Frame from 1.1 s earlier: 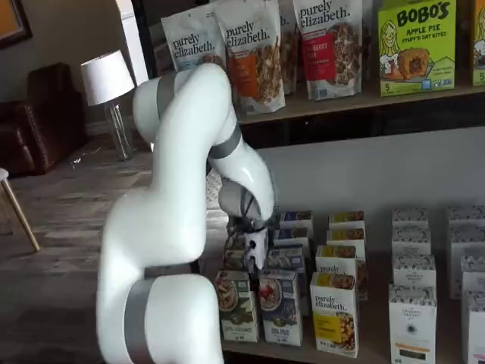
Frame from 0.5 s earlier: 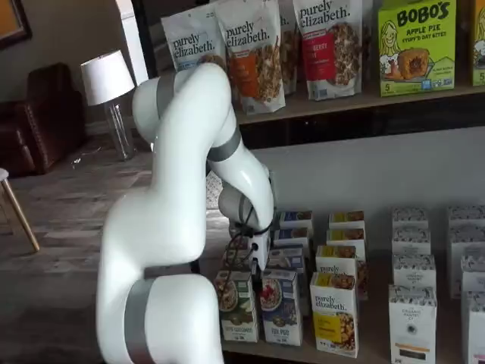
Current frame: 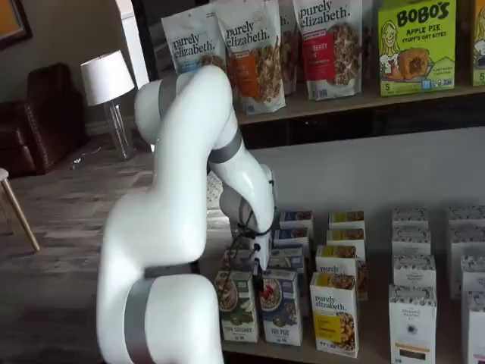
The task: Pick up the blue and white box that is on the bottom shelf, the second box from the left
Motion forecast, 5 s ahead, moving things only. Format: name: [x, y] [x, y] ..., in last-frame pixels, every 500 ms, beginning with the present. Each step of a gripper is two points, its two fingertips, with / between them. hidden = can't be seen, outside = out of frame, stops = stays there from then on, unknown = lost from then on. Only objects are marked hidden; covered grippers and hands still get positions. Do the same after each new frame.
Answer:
gripper: [259, 287]/[264, 262] [261, 283]/[267, 259] [262, 281]/[267, 258] [261, 283]/[267, 260] [264, 285]/[269, 262] [268, 284]/[273, 262] [270, 287]/[275, 265] [271, 292]/[275, 270] [271, 296]/[275, 274] [271, 297]/[275, 279] [272, 296]/[275, 281]

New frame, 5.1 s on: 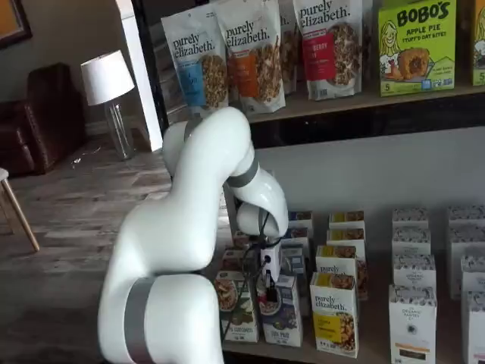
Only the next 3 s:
blue and white Flax Plus box: [280, 310] [277, 311] [275, 311] [273, 312] [270, 306] [267, 300] [264, 294]
gripper: [272, 296]/[275, 282] [271, 297]/[274, 285] [269, 297]/[272, 285] [264, 296]/[267, 284] [259, 294]/[262, 281] [257, 288]/[260, 275] [252, 275]/[256, 263]

